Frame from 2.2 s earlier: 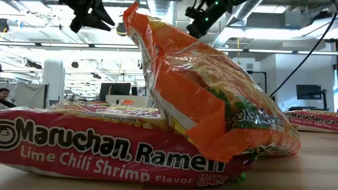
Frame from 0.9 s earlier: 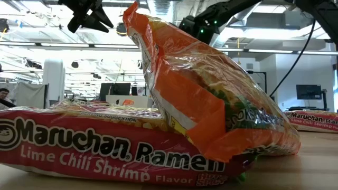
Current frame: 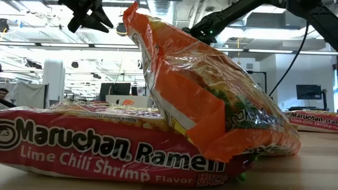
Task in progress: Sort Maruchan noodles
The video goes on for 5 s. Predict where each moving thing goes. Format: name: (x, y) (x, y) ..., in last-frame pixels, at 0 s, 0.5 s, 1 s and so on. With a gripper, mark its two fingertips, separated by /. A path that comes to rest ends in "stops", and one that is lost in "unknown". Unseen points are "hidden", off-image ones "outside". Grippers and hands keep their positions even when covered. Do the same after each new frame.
robot's left gripper: (110, 31)/(113, 28) (109, 31)/(113, 28) (107, 33)/(111, 30) (105, 38)/(110, 32) (102, 25)/(102, 12) (61, 19)/(56, 1) (33, 12)/outside (18, 44)/outside outside outside outside
robot's right gripper: (188, 91)/(188, 91) (190, 91)/(190, 88) (189, 76)/(190, 72) (201, 63)/(203, 60) (202, 40)/(206, 40) (194, 18)/(199, 22) outside/(193, 5) outside/(189, 2) outside/(191, 0) stops

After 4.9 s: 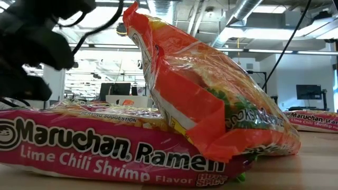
dark red roast beef ramen packet: hidden hidden hidden hidden (3, 81) (18, 90) (31, 93) (33, 94) (35, 95) stops
robot's left gripper: outside outside outside outside outside (26, 56)/(26, 56) (55, 64)/(55, 64) (56, 65)/(56, 65) (55, 66)/(55, 66) (55, 66)/(55, 66) (57, 67)/(57, 67)
robot's right gripper: outside/(192, 0) outside/(192, 1) outside/(192, 1) outside/(192, 0) outside outside outside outside outside outside/(136, 10) (113, 14)/(117, 36)

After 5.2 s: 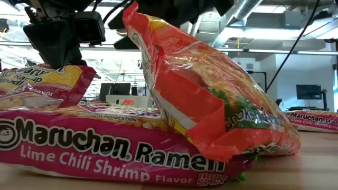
dark red roast beef ramen packet: (36, 96) (50, 97) (59, 110) (59, 110) (59, 109) (42, 112) (53, 108) (61, 92) (46, 95) (46, 95) (51, 96)
robot's left gripper: (58, 67)/(58, 67) (78, 66)/(77, 66) (87, 77)/(85, 63) (85, 92)/(81, 80) (73, 104)/(69, 88) (53, 117)/(47, 105) (57, 93)/(57, 93) (58, 64)/(58, 64) (52, 68)/(52, 68) (53, 68)/(53, 68) (60, 67)/(60, 67)
robot's right gripper: (113, 26)/(118, 47) (116, 33)/(122, 55) (116, 32)/(122, 54) (116, 33)/(122, 55) (118, 37)/(124, 58) (120, 41)/(126, 62) (117, 30)/(123, 49) (131, 15)/(138, 34) (125, 16)/(130, 35) (106, 47)/(111, 64) (95, 53)/(100, 70)

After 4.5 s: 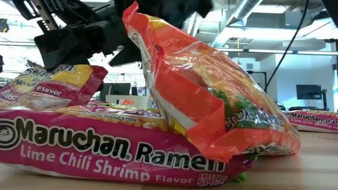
dark red roast beef ramen packet: (46, 95) (51, 96) (55, 97) (62, 96) (70, 96) (78, 98) (98, 103) (152, 101) hidden hidden hidden
orange chicken ramen packet: (207, 93) (207, 93) (207, 93) (207, 93) (207, 93) (207, 93) (214, 95) (229, 103) (232, 105) stops
pink lime chili shrimp ramen packet: (115, 145) (115, 145) (115, 145) (115, 145) (115, 145) (115, 145) (120, 145) (132, 147) (135, 147) stops
robot's left gripper: (53, 68)/(53, 68) (60, 67)/(60, 67) (67, 69)/(67, 69) (70, 68)/(70, 68) (81, 65)/(81, 65) (91, 60)/(91, 60) (102, 48)/(102, 48) (113, 35)/(113, 35) (121, 44)/(121, 44) (127, 53)/(127, 53) (131, 56)/(131, 56)
robot's right gripper: (106, 47)/(111, 64) (95, 53)/(100, 70) (101, 55)/(107, 75) (102, 59)/(109, 78) (109, 65)/(116, 83) (112, 70)/(114, 75) (135, 87)/(136, 87) (174, 68)/(174, 68) (220, 70)/(220, 70) (220, 47)/(220, 47) (229, 43)/(229, 43)

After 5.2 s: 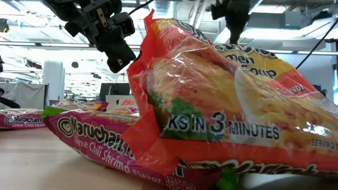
robot's left gripper: (134, 57)/(134, 57) (141, 62)/(141, 62) (141, 67)/(141, 67) (139, 71)/(139, 71) (136, 71)/(136, 71) (139, 48)/(139, 48) (127, 34)/(127, 34) (115, 22)/(115, 22) (100, 15)/(100, 15) (92, 9)/(92, 9) (92, 9)/(92, 9)
robot's right gripper: (232, 47)/(232, 47) (235, 65)/(235, 65) (230, 82)/(230, 82) (232, 89)/(232, 89) (232, 78)/(234, 78) (222, 57)/(224, 62) (226, 38)/(226, 48) (248, 15)/(245, 31) outside outside (217, 1)/(202, 38)

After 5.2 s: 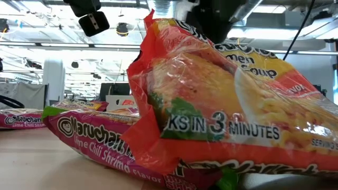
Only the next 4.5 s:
orange chicken ramen packet: (232, 105) (233, 104) (232, 98) (216, 66) (199, 36) (192, 28) (189, 24) (196, 28) stops
pink lime chili shrimp ramen packet: (135, 147) (135, 147) (135, 145) (133, 139) stops
robot's left gripper: (92, 10)/(92, 10) (92, 10)/(92, 10) (97, 22)/(97, 22) (106, 43)/(103, 34) (135, 29)/(131, 17) (154, 25)/(153, 14) (168, 26)/(166, 13) (180, 29)/(178, 16) (185, 27)/(185, 25) (185, 27)/(185, 27)
robot's right gripper: (234, 21)/(215, 58) (257, 59)/(238, 89) (262, 68)/(261, 70) (229, 28)/(229, 29) (206, 11)/(206, 12) (199, 11)/(199, 11) (197, 11)/(197, 11) (196, 17)/(196, 17) (196, 17)/(196, 17) (199, 16)/(197, 23)

